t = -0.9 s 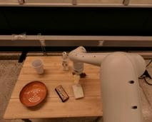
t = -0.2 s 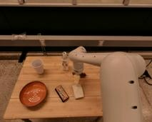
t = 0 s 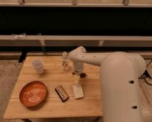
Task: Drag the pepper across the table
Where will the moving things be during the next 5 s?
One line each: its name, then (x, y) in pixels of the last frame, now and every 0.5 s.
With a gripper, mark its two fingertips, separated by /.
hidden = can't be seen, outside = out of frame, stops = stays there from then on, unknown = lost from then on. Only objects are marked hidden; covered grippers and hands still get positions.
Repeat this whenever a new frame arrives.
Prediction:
dark red pepper: (79, 75) (79, 75) (79, 75) (79, 75) (79, 75) (79, 75) (79, 75) (79, 75) (80, 75) (83, 76) (86, 79)
robot's right gripper: (76, 84)/(80, 73) (76, 84)/(80, 73) (76, 84)/(80, 73) (77, 83)/(80, 71) (81, 78)/(85, 67) (85, 79)/(90, 69) (86, 79)/(89, 72) (86, 76)/(87, 75) (87, 76)/(88, 75) (90, 77)/(90, 76) (94, 80)/(95, 79)

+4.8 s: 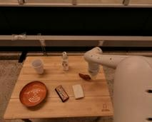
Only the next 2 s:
dark red pepper: (85, 77) (88, 81) (90, 85) (93, 89) (95, 94)
robot's right gripper: (92, 79)/(93, 78) (97, 82)/(97, 81) (97, 89)/(97, 88) (99, 94)/(100, 94) (99, 101)/(105, 95)

